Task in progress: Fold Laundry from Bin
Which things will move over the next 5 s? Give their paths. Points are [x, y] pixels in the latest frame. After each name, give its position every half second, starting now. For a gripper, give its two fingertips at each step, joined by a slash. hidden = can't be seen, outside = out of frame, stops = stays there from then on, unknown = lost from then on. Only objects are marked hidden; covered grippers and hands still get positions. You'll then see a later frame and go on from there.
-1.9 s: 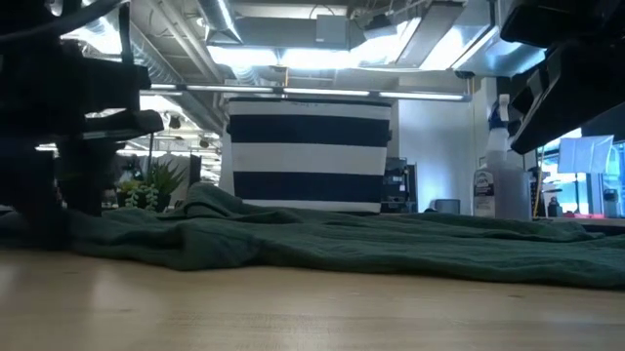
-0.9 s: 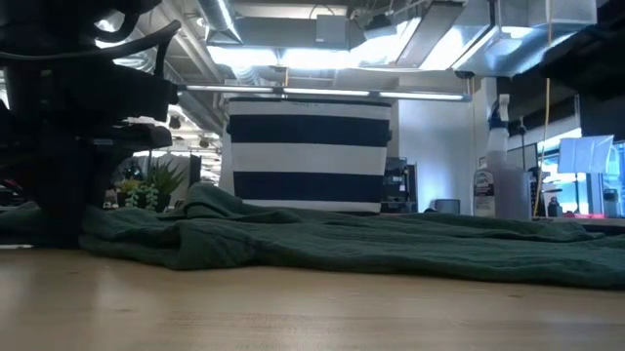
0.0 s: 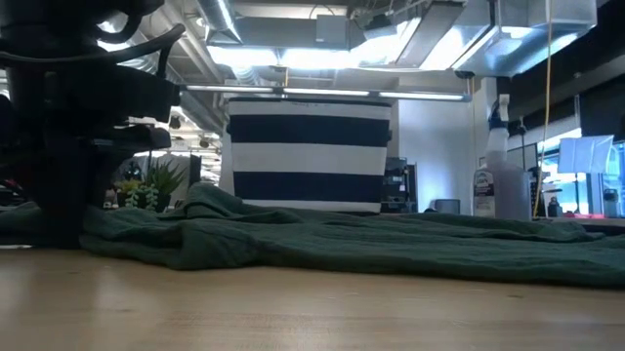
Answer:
dark green cloth garment: [317, 242] [304, 251] [298, 236] [293, 220] [288, 204] [297, 206] [301, 214] [308, 220] [306, 223] stops
robot's left gripper: [69, 252]/[68, 252] outside outside [37, 134]/[37, 134] [112, 124]/[112, 124] [157, 163]/[157, 163] [169, 184]/[168, 184] [178, 185]/[171, 187] [210, 150]/[206, 153] [198, 142]/[191, 142] [215, 125]/[216, 128]
robot's right gripper: outside outside outside [616, 162]/[615, 162] [578, 178]/[578, 178] [572, 186]/[572, 185] [550, 200]/[551, 199] [551, 200]/[552, 199] [538, 180]/[540, 176] [513, 165]/[522, 158] [443, 126]/[455, 126]

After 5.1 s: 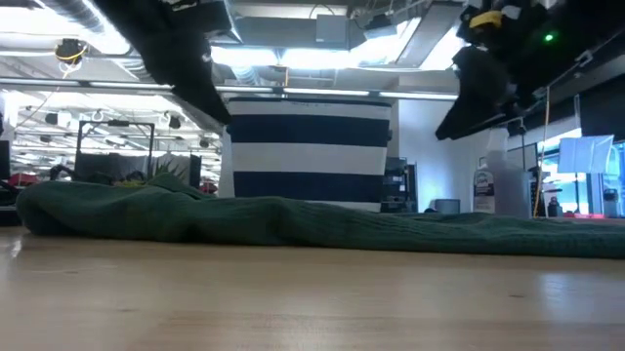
dark green cloth garment: [303, 224] [303, 224] [303, 224] [303, 224] [303, 224] [303, 224] [303, 224] [303, 224] [300, 224] [292, 224] [282, 224]
robot's left gripper: [226, 120]/[228, 121] [228, 128]/[230, 130] [228, 141]/[229, 144] [230, 140]/[231, 143] [230, 140]/[231, 143] [229, 140]/[231, 143] [229, 140]/[231, 143] [239, 136]/[240, 136] [180, 187]/[175, 191] [139, 214]/[132, 217] [157, 174]/[139, 158]
robot's right gripper: [434, 127]/[447, 127] [405, 143]/[417, 141] [396, 149]/[408, 147] [397, 151]/[409, 149] [393, 147]/[404, 145] [384, 141]/[396, 140] [369, 130]/[378, 132] [419, 157]/[422, 158] [499, 177]/[496, 176] [558, 222]/[557, 221] [525, 217]/[525, 217]

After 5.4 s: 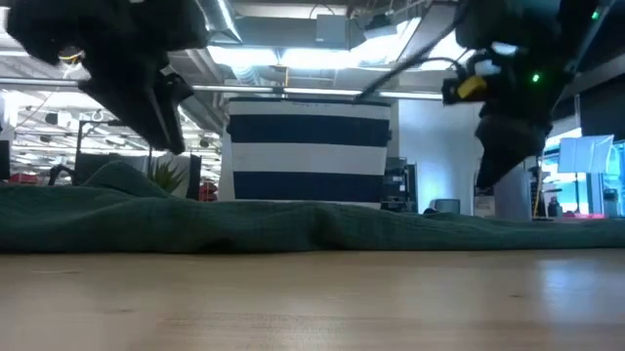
dark green cloth garment: [273, 224] [273, 224] [273, 224] [273, 224] [299, 228] [331, 232] [361, 239] [390, 247] [402, 250] [402, 250] [402, 258]
robot's left gripper: [178, 151]/[164, 148] [224, 142]/[218, 140] [192, 160]/[185, 156] [109, 190]/[93, 187] [79, 225]/[67, 231] [116, 209]/[108, 218] [162, 199]/[159, 208] [205, 169]/[203, 175] [148, 167]/[147, 174] [184, 177]/[186, 180] [155, 216]/[157, 222]
robot's right gripper: [477, 178]/[477, 178] [511, 173]/[511, 173] [523, 194]/[523, 194] [465, 197]/[465, 197] [499, 227]/[499, 227] [561, 245]/[561, 245] outside [497, 202]/[497, 202] [462, 201]/[462, 201] [419, 185]/[419, 185] [447, 232]/[447, 232]

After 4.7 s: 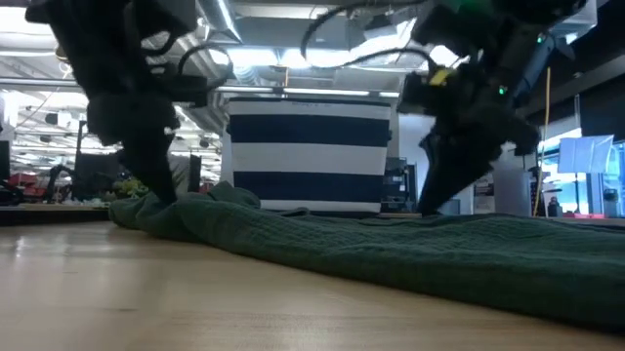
dark green cloth garment: [402, 250] [401, 264] [364, 275] [311, 279] stops
robot's left gripper: [169, 199]/[171, 203] [153, 220]/[156, 227] [190, 210]/[191, 218] [191, 199]/[190, 208] [184, 170]/[176, 170] [101, 145]/[50, 140] [64, 173]/outside [60, 192]/outside [104, 181]/outside [142, 204]/outside [162, 195]/[21, 268]
robot's right gripper: [418, 205]/[418, 205] [473, 237]/[473, 237] [498, 206]/[498, 206] [469, 209]/[468, 209] [445, 164]/[445, 164] [456, 145]/[451, 144] [476, 183]/[413, 162] [476, 200]/[413, 174] [466, 200]/[407, 170] [478, 213]/[410, 173] [488, 264]/[404, 200]

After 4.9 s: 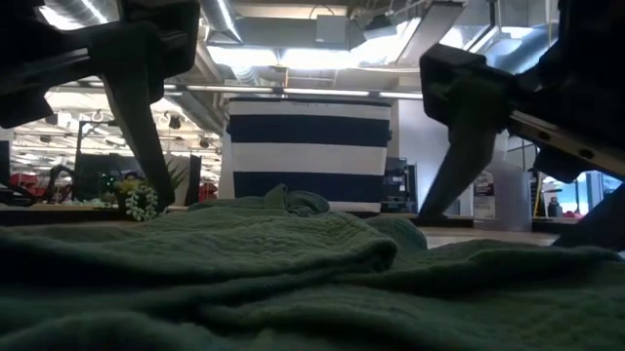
dark green cloth garment: [311, 279] [311, 278] [312, 276] [311, 262] [312, 210] [309, 146] [255, 122] [239, 137] [226, 159] [210, 182] [207, 198]
robot's left gripper: [164, 194]/[18, 269] [119, 214]/outside [78, 305]/[20, 336] [96, 190]/[95, 191] outside outside outside outside outside [151, 55]/[151, 55] [192, 140]/[192, 140]
robot's right gripper: [500, 265]/[414, 203] [469, 251]/[418, 213] [458, 240]/[435, 224] [419, 198]/[417, 197] [503, 119]/[502, 119] [449, 40]/[448, 40] outside outside outside [310, 60]/[310, 60] [310, 148]/[310, 148]

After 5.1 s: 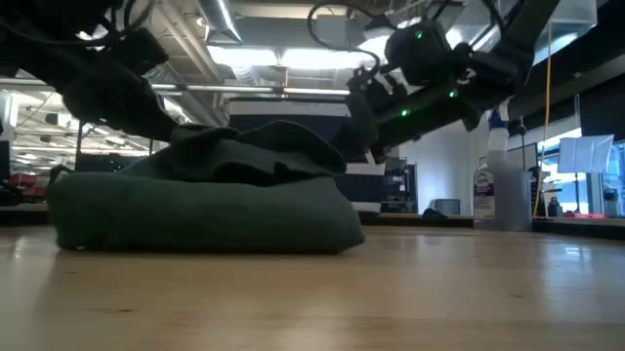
dark green cloth garment: [210, 199] [197, 204] [192, 207] [194, 208] [200, 208] [213, 208] [221, 207] [221, 206] [219, 208] [217, 212] [215, 214]
robot's left gripper: [195, 143]/[195, 143] [184, 164]/[184, 164] [170, 175]/[171, 175] [170, 163]/[176, 164] [181, 141]/[187, 143] [210, 129]/[209, 132] [218, 176]/[213, 183] [246, 164]/[247, 170] [234, 169]/[238, 174] [241, 123]/[244, 126] [197, 179]/[197, 179]
robot's right gripper: [310, 153]/[310, 153] [292, 172]/[292, 172] [302, 185]/[303, 185] [297, 180]/[308, 180] [307, 158]/[320, 157] [311, 162]/[323, 162] [310, 162]/[323, 162] [310, 162]/[323, 162] [332, 185]/[343, 180] [305, 168]/[313, 168] [286, 144]/[287, 144]

